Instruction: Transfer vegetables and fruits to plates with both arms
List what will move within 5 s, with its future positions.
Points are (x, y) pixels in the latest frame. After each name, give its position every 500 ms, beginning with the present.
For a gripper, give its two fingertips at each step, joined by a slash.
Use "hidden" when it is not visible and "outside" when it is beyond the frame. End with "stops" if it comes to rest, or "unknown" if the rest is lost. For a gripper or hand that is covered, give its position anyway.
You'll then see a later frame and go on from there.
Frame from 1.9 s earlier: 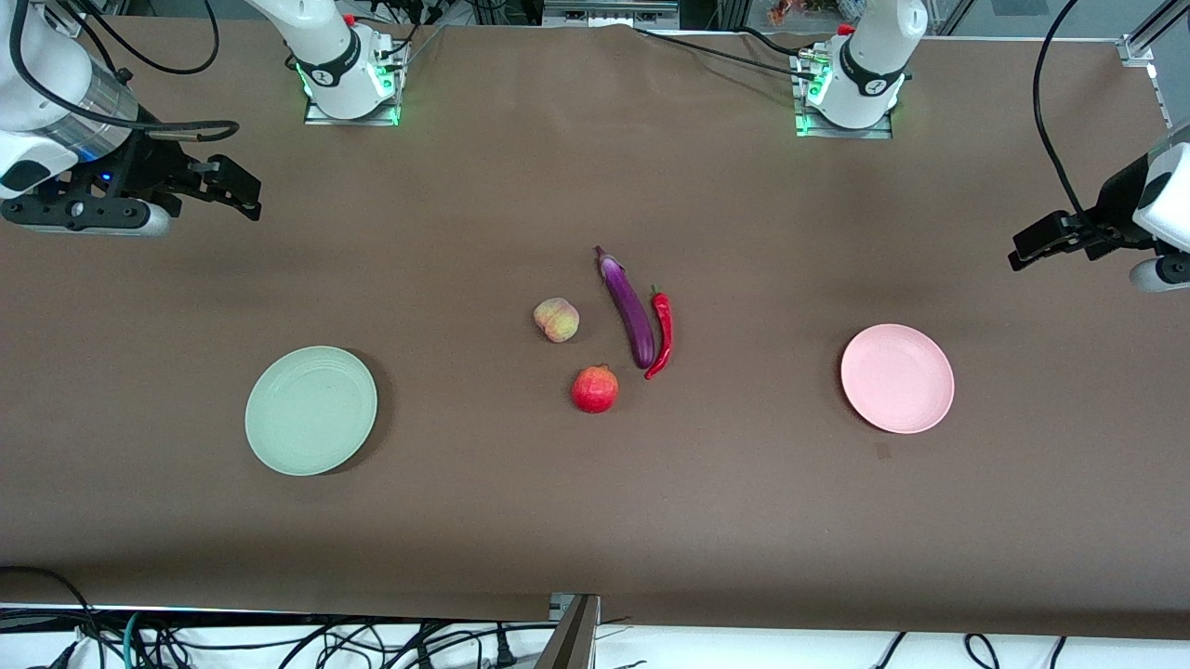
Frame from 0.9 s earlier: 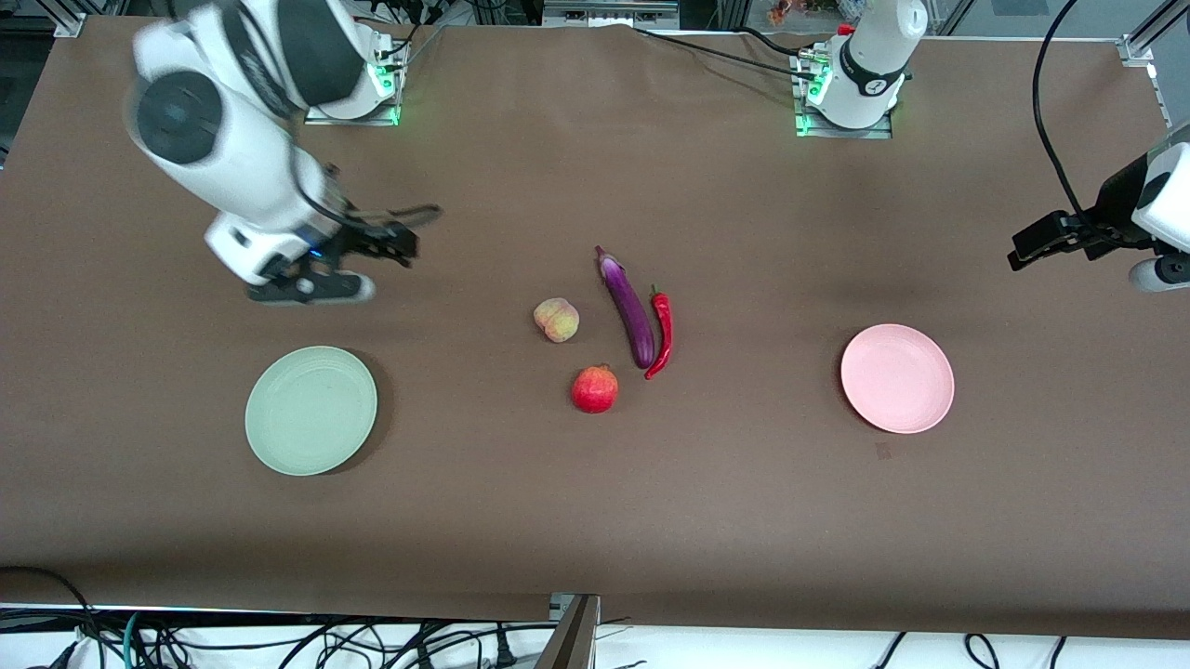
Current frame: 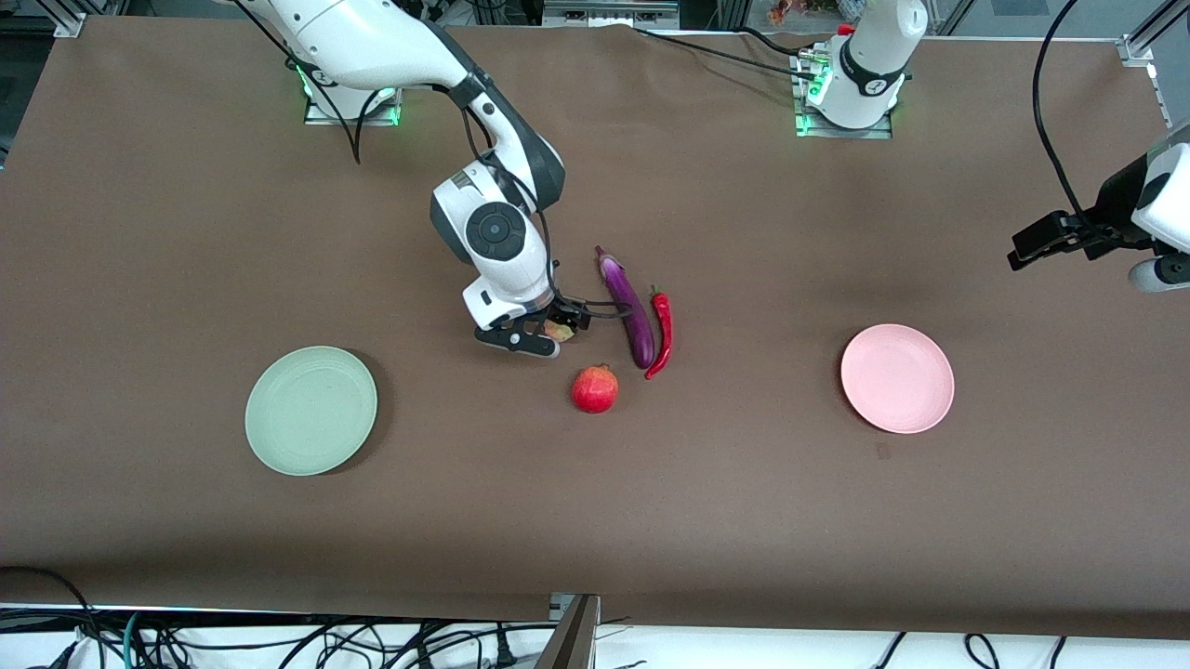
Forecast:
yellow-pink peach: (556, 320) (548, 322) (476, 338) (307, 368) (272, 386) (286, 397) stops
red chili pepper: (662, 334) (662, 334) (662, 334) (662, 334) (662, 334) (662, 334) (669, 339) (694, 351) (848, 380) (966, 399) (952, 396)
robot's left gripper: (1012, 263)/(1081, 252) (966, 275)/(1031, 266) (825, 292)/(885, 287) (690, 306)/(739, 308) (666, 307)/(705, 308) (662, 315)/(698, 315) (654, 321)/(684, 321) (684, 339)/(693, 338) (863, 374)/(873, 372) (967, 392)/(976, 390) (926, 379)/(935, 378)
robot's right gripper: (524, 317)/(572, 327) (530, 322)/(573, 334) (462, 338)/(506, 345) (260, 385)/(308, 381) (254, 395)/(296, 393) (266, 414)/(319, 414) (343, 403)/(395, 412) (400, 387)/(450, 403) (488, 379)/(530, 404) (574, 378)/(610, 407) (587, 379)/(621, 405)

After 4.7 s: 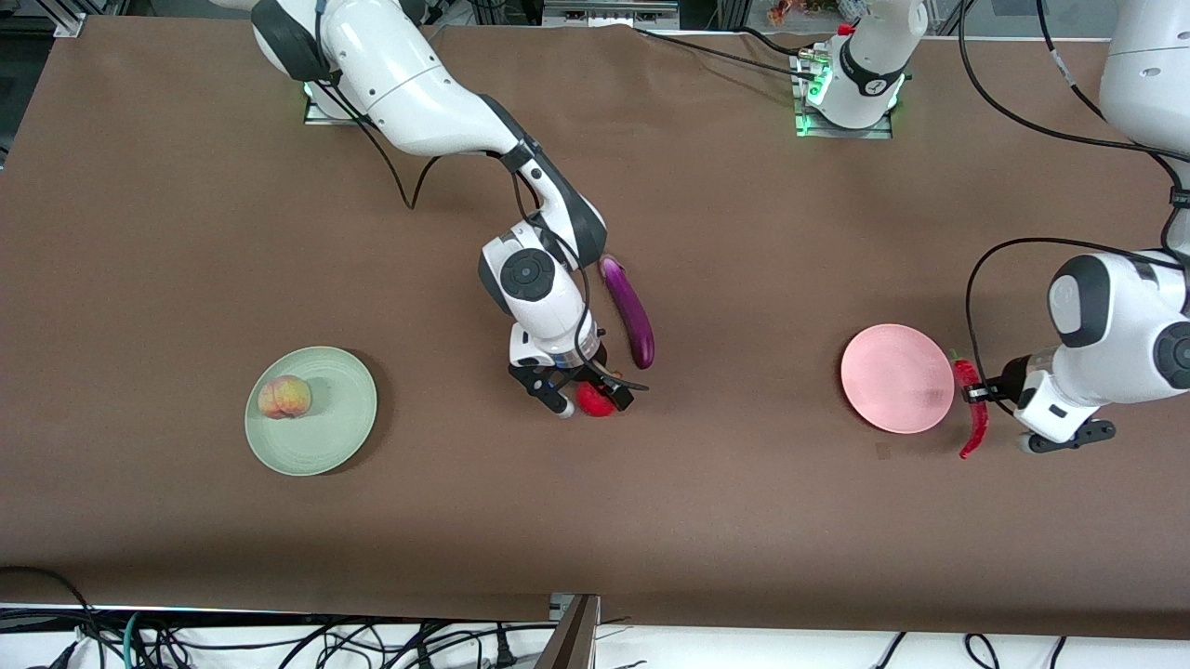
red pomegranate: (595, 392) (582, 396) (511, 401) (376, 405) (321, 398) stops
red chili pepper: (974, 405) (935, 390) (911, 381) stops
purple eggplant: (627, 308) (627, 308) (627, 308) (627, 308) (627, 308) (627, 308) (638, 310) (698, 315) (819, 333) (906, 349) (895, 359)
robot's left gripper: (965, 394)/(974, 392) (909, 366)/(919, 365) (918, 378)/(960, 372) (806, 342)/(855, 327) (675, 343)/(718, 324) (628, 330)/(670, 312) (622, 320)/(647, 310) (673, 335)/(691, 326) (826, 346)/(847, 341) (896, 360)/(916, 357) (888, 373)/(923, 369)
robot's right gripper: (585, 377)/(620, 405) (588, 381)/(620, 406) (511, 398)/(547, 420) (346, 399)/(391, 404) (295, 395)/(340, 398) (277, 389)/(331, 391) (190, 306)/(256, 304) (145, 238)/(216, 238) (145, 244)/(220, 244) (144, 247)/(219, 246) (158, 248)/(231, 246)

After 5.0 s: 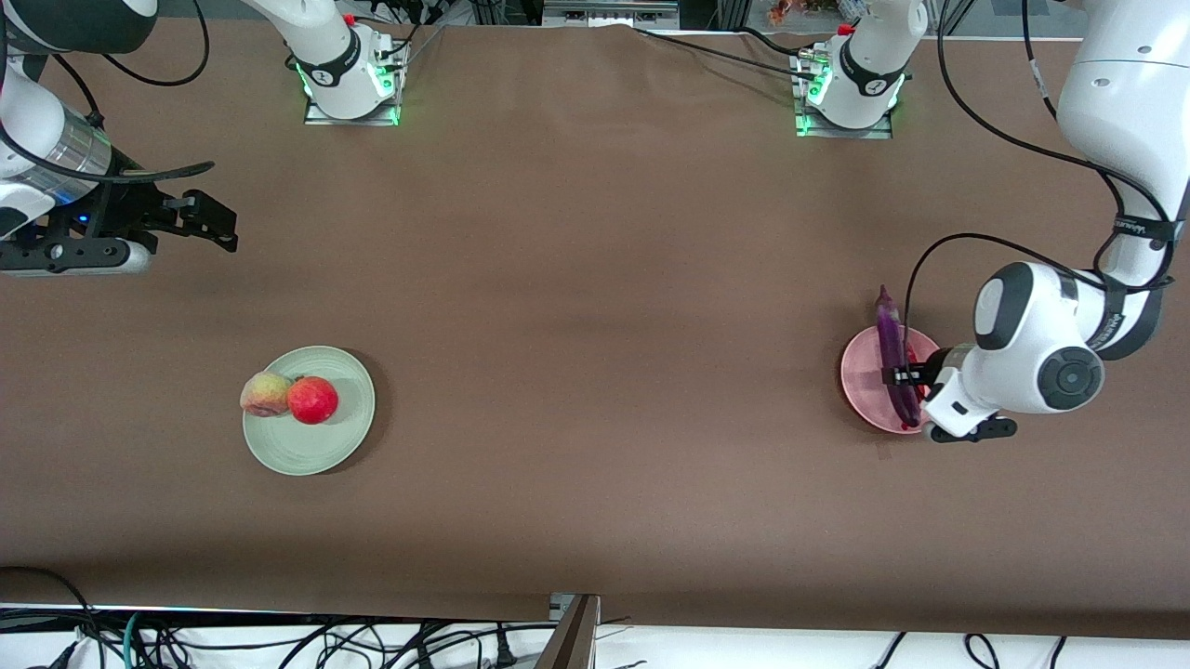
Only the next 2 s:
robot's left gripper: (888, 373)/(924, 369) (933, 371)/(988, 362) (1052, 311)/(1127, 308) (1003, 283)/(1077, 283) (993, 243)/(1069, 246)

